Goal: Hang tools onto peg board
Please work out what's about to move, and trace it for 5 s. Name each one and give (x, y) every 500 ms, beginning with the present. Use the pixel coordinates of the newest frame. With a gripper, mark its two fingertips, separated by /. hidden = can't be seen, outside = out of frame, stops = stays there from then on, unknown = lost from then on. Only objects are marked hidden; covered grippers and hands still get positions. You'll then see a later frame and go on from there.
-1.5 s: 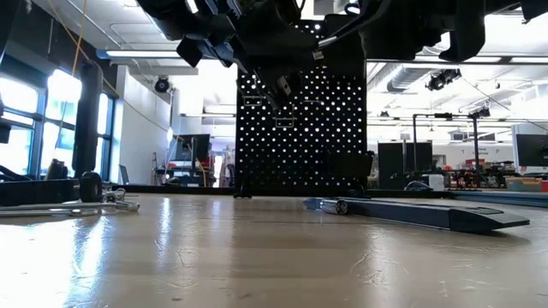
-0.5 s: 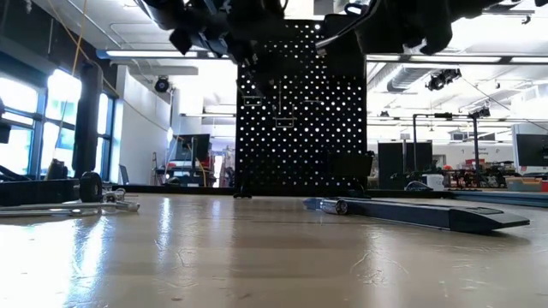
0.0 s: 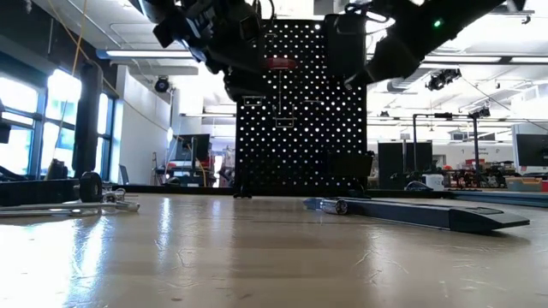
slim chrome socket: (349, 84) (350, 97) (351, 111) (351, 123) (350, 129) (349, 135) hidden hidden hidden hidden hidden
robot's right gripper: (351, 91)/(352, 90) (349, 119)/(351, 118) (352, 127)/(354, 127) (352, 127)/(353, 127) (351, 127)/(353, 126) (351, 129)/(353, 128) (348, 152)/(350, 151) (343, 146)/(348, 144) (350, 102)/(348, 106) (368, 81)/(352, 91) (359, 128)/(343, 132)

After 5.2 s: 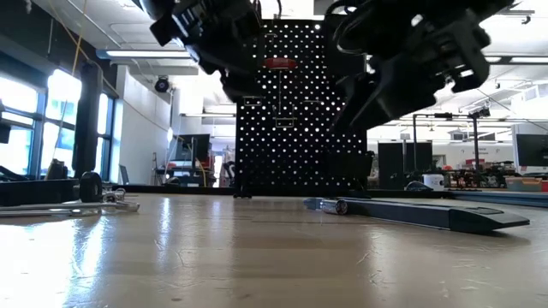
chrome socket: (334, 206) (334, 206) (334, 206) (334, 206) (334, 206) hidden hidden (332, 186) (334, 102) (323, 71) (314, 46)
long flat black tool: (420, 214) (420, 214) (420, 214) (420, 214) (420, 214) (423, 214) (423, 216) (408, 208) (401, 216) stops
robot's left gripper: (264, 94)/(255, 73) (264, 152)/(253, 131) (291, 181)/(294, 178) (301, 194)/(315, 193) (310, 198)/(329, 197) (325, 213)/(348, 217) (331, 213)/(340, 216) (325, 186)/(331, 190) (333, 107)/(335, 100) (357, 9)/outside outside
robot's right gripper: (350, 141)/(333, 143) (353, 205)/(333, 200) (372, 176)/(356, 172) (400, 168)/(382, 164) (408, 168)/(389, 163) (401, 166)/(383, 161) (400, 166)/(382, 160) (406, 152)/(388, 146) (382, 78)/(368, 71) (372, 28)/(362, 17) (351, 8)/(343, 0)

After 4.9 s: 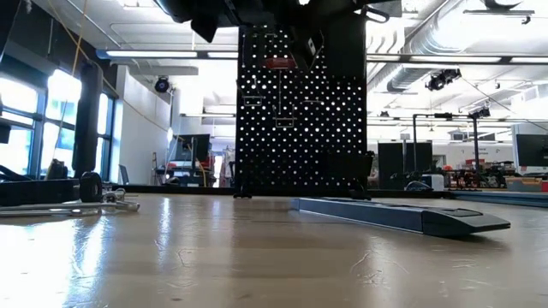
chrome socket: (314, 46) (314, 47) (314, 47) (313, 47) hidden (373, 66) (357, 99) (349, 118) (344, 137) (346, 144) hidden
robot's left gripper: outside outside outside (359, 13)/outside (301, 61)/(297, 37) (247, 89)/(242, 79) (228, 104)/(219, 94) (220, 82)/(203, 72) (221, 74)/(205, 66) stops
robot's right gripper: (355, 10)/(346, 2) (344, 7)/(338, 2) (342, 11)/(338, 7) (339, 11)/(337, 8) (366, 17)/(365, 16) (378, 80)/(378, 79) (356, 115)/(357, 113) (344, 128)/(345, 127) (341, 147)/(343, 147) (338, 158)/(341, 157) (338, 159)/(342, 158)

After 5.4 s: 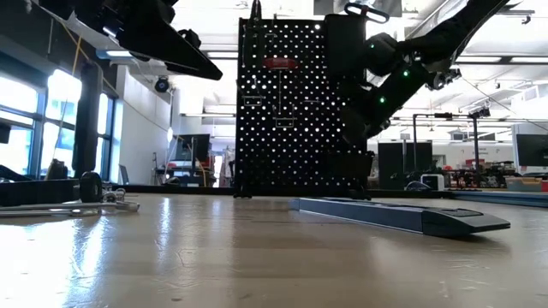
long flat black tool: (401, 216) (401, 216) (401, 216) (398, 216) (395, 216) (395, 216) (410, 215) (425, 214) (429, 214) (427, 213) (435, 212)
robot's left gripper: (221, 75)/(205, 66) (219, 92)/(205, 81) (243, 135)/(231, 128) (244, 133)/(230, 123) (245, 132)/(231, 122) (250, 125)/(237, 113) stops
robot's right gripper: (335, 156)/(342, 154) (331, 118)/(335, 123) (344, 139)/(346, 148) (322, 166)/(329, 175) (330, 195)/(342, 199) (324, 214)/(338, 215) (351, 232)/(353, 220) (354, 176)/(365, 178) (368, 197)/(385, 199) (365, 216)/(383, 214) (379, 212)/(382, 208)

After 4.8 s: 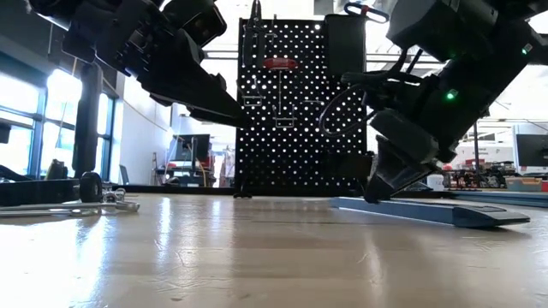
long flat black tool: (430, 212) (444, 212) (444, 212) (443, 212) (440, 209) (435, 202) (409, 135) (379, 27) hidden hidden hidden
robot's left gripper: (251, 123)/(238, 112) (253, 121)/(241, 108) (254, 121)/(242, 110) (255, 120)/(242, 109) (255, 120)/(242, 109) (258, 116)/(246, 104) (270, 101)/(264, 85) (275, 93)/(270, 76) (275, 93)/(272, 76) (276, 95)/(273, 79) (275, 99)/(273, 82)
robot's right gripper: (373, 217)/(382, 213) (380, 196)/(380, 195) (386, 182)/(398, 177) (378, 187)/(402, 187) (382, 231)/(410, 224) (380, 229)/(395, 224) (355, 141)/(369, 145) (348, 22)/(361, 27) outside outside outside

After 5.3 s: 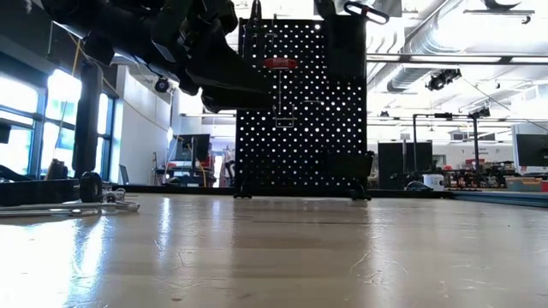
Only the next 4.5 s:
long flat black tool: (320, 2) (329, 7) (331, 7) (332, 7) hidden hidden hidden hidden (293, 3) (288, 6)
robot's left gripper: (272, 104)/(270, 88) (272, 104)/(270, 88) (272, 104)/(270, 87) (272, 104)/(270, 88) (279, 73)/(283, 57) outside outside outside outside outside

